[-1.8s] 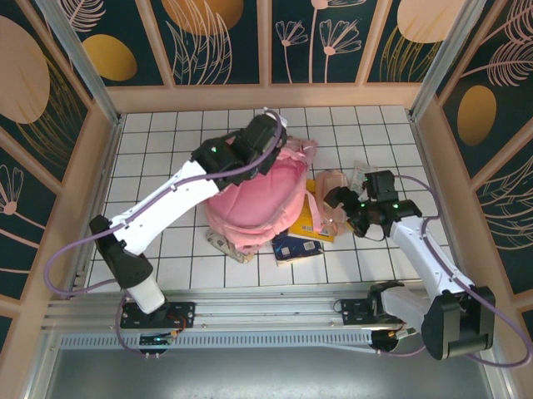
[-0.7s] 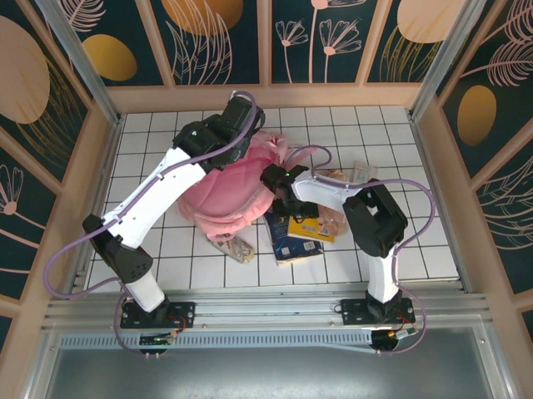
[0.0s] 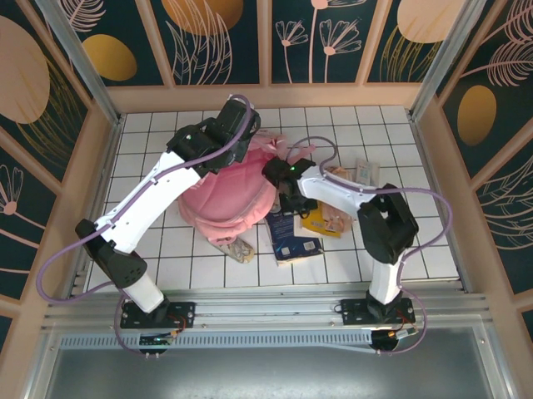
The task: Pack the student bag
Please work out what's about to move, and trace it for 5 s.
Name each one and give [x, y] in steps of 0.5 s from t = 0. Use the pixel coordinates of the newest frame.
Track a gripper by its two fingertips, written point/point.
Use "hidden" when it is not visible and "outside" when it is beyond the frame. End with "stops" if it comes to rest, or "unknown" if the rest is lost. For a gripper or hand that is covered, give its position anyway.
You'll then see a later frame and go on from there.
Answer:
pink backpack: [230, 180] [231, 181] [232, 182] [227, 179] [225, 175] [225, 173] [225, 173] [225, 173] [227, 182] [229, 191] [232, 194]
yellow book: [325, 209] [295, 213] [295, 212] [295, 212] [289, 209] [283, 207] [281, 199] [286, 191] [280, 198] [274, 206] [260, 201]
dark blue book: [292, 231] [292, 231] [292, 231] [292, 231] [283, 229] [278, 228] [277, 227] [280, 228] [285, 230] [290, 232] [291, 232]
robot's left gripper: [227, 134]/[227, 135] [229, 137]/[229, 137] [231, 142]/[232, 142] [236, 165]/[236, 165] [251, 186]/[251, 186] [256, 192]/[257, 193] [256, 194]/[256, 194] [256, 183]/[257, 184] [254, 160]/[254, 160] [246, 151]/[247, 151] [250, 154]/[250, 154]
robot's right gripper: [301, 211]/[301, 211] [302, 179]/[302, 179] [305, 219]/[327, 229] [301, 220]/[319, 231] [294, 217]/[307, 226] [286, 219]/[298, 226] [285, 209]/[293, 214] [290, 206]/[291, 207] [291, 193]/[292, 194] [285, 226]/[286, 227] [267, 223]/[268, 224]

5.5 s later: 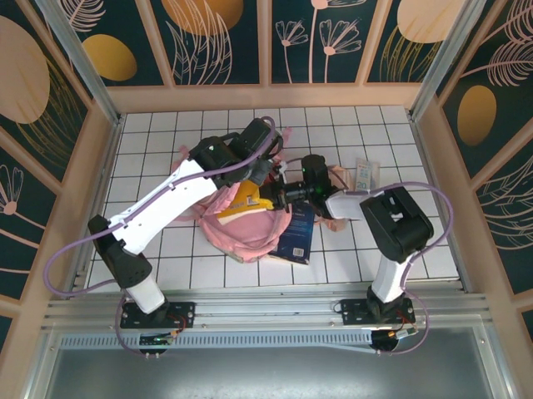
pink backpack: [236, 195] [238, 193] [240, 195] [235, 191] [230, 186] [226, 183] [222, 180] [217, 179] [214, 178] [212, 180] [202, 174]
yellow book: [244, 195] [251, 196] [257, 202] hidden hidden hidden hidden hidden hidden hidden [212, 188]
dark blue book: [291, 232] [291, 232] [291, 232] [290, 232] [289, 232] [287, 231] [281, 227] [272, 219] [268, 215] [264, 211] [261, 209]
small clear stationery case: hidden hidden hidden hidden hidden hidden [277, 177] [277, 175] [275, 170] [273, 166] [272, 165]
robot's left gripper: [255, 160]/[255, 160] [254, 160]/[254, 160] [252, 160]/[253, 160] [245, 170]/[246, 171] [259, 206]/[260, 206] [263, 220]/[263, 220] [263, 219]/[264, 220] [261, 217]/[261, 217] [259, 216]/[260, 217] [256, 216]/[256, 217] [235, 191]/[235, 192]
robot's right gripper: [252, 200]/[253, 202] [251, 178]/[260, 187] [280, 181]/[296, 190] [304, 244]/[320, 255] [302, 243]/[315, 254] [298, 239]/[309, 251] [289, 234]/[298, 245] [274, 228]/[280, 234] [271, 227]/[278, 232] [274, 218]/[274, 218] [269, 199]/[276, 204]

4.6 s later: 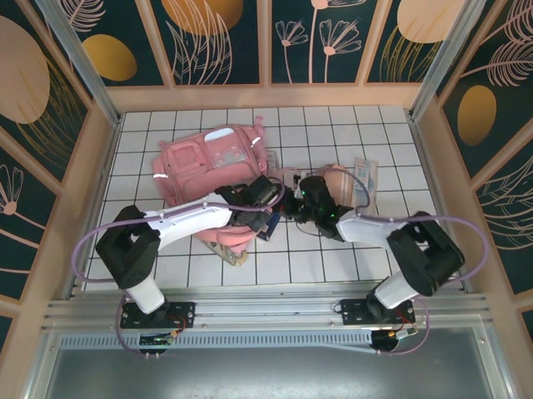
pink backpack: [212, 180] [200, 173] [196, 171] stops
dark blue book: [263, 210] [260, 209] [259, 210] [259, 210] [259, 210] [259, 210] [258, 208] [257, 207] [257, 203] [256, 199] [257, 198]
robot's left gripper: [255, 214]/[255, 215] [227, 190]/[227, 190] [228, 163]/[257, 174] [259, 183]/[284, 189] [244, 180]/[268, 184] [248, 189]/[257, 190] [250, 188]/[256, 188] [250, 187]/[255, 188] [248, 187]/[256, 188] [255, 193]/[261, 194] [255, 194]/[261, 194]
robot's right gripper: [271, 205]/[271, 205] [269, 204]/[278, 210] [273, 200]/[285, 208] [279, 207]/[291, 217] [277, 204]/[288, 215] [274, 201]/[285, 213] [272, 202]/[282, 211] [271, 204]/[281, 211] [267, 206]/[278, 212] [255, 184]/[264, 189] [254, 184]/[264, 191]

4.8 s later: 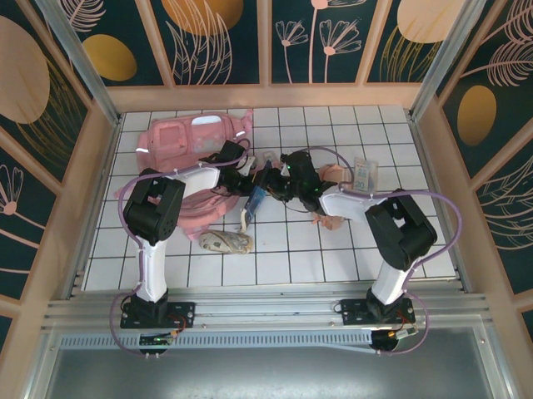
pink backpack: [192, 170] [192, 170] [192, 170] [192, 170] [192, 169] [191, 167] [197, 166] [207, 170] [210, 173] [213, 175] [215, 176]
dark blue book: [256, 196] [259, 201] [262, 205] [266, 209] [268, 209] [270, 209] [277, 200] [287, 188] [296, 191] [305, 195] [308, 195]
robot's left gripper: [255, 194]/[261, 194] [256, 197]/[262, 197] [223, 174]/[250, 182] [188, 187]/[214, 200] [201, 189]/[224, 202] [209, 198]/[224, 206] [229, 171]/[230, 172] [244, 184]/[252, 187] [245, 183]/[264, 190] [253, 199]/[269, 208] [254, 204]/[260, 207]
robot's right gripper: [254, 182]/[262, 187] [264, 200]/[274, 208] [274, 207]/[276, 209] [273, 203]/[276, 204] [278, 203]/[280, 204] [278, 203]/[280, 204] [279, 199]/[281, 201] [300, 177]/[302, 179] [307, 183]/[309, 184] [314, 186]/[316, 187] [314, 188]/[316, 190]

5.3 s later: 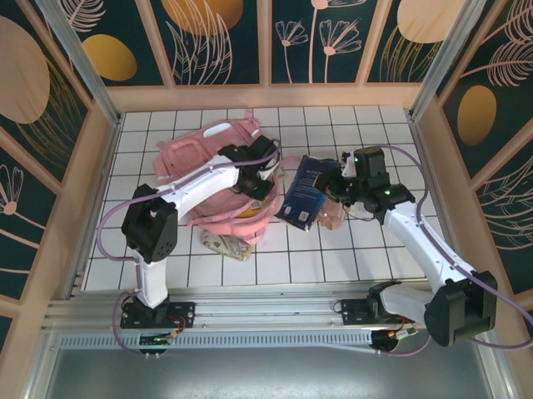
pink backpack: [217, 176] [221, 183] [227, 184] [225, 183] [222, 177] [222, 177] [222, 175] [228, 168] [230, 166] [221, 171] [208, 179]
yellow book: [237, 193] [247, 195] [248, 196] [247, 196] hidden hidden hidden hidden hidden hidden hidden
dark blue book: [307, 193] [283, 192] [254, 185] [254, 193] hidden hidden hidden hidden hidden hidden hidden
robot's left gripper: [258, 194]/[259, 195] [252, 161]/[253, 161] [250, 168]/[251, 168] [232, 163]/[258, 172] [190, 228]/[217, 233] [199, 229]/[224, 231] [200, 225]/[221, 227] [215, 224]/[234, 228] [229, 226]/[242, 230] [234, 221]/[234, 221] [241, 232]/[242, 233]
robot's right gripper: [314, 185]/[316, 187] [292, 184]/[294, 186] [262, 173]/[264, 175] [269, 182]/[282, 193] [264, 191]/[279, 201] [265, 199]/[280, 209] [276, 196]/[276, 196] [284, 171]/[284, 172] [282, 172]/[282, 173] [276, 174]/[277, 175] [243, 181]/[243, 181]

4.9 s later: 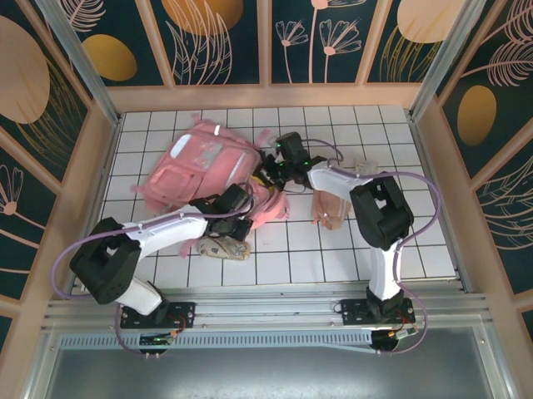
pink backpack: [210, 177] [199, 187] [193, 193] [194, 193] [195, 193] [195, 193] [196, 193] [194, 191] [187, 181] [181, 172] [189, 164]
robot's left gripper: [243, 229]/[243, 229] [240, 232]/[251, 237] [218, 205]/[248, 214] [187, 204]/[218, 204] [189, 201]/[219, 201] [185, 200]/[216, 198] [182, 201]/[214, 200] [188, 204]/[218, 204] [207, 201]/[231, 213] [198, 193]/[217, 204] [204, 183]/[204, 183]
robot's right gripper: [252, 179]/[253, 180] [249, 184]/[260, 194] [248, 212]/[262, 215] [236, 227]/[249, 227] [243, 225]/[258, 224] [246, 238]/[260, 235] [243, 233]/[254, 231] [248, 229]/[249, 228] [232, 190]/[234, 190] [226, 188]/[227, 188] [242, 178]/[243, 178]

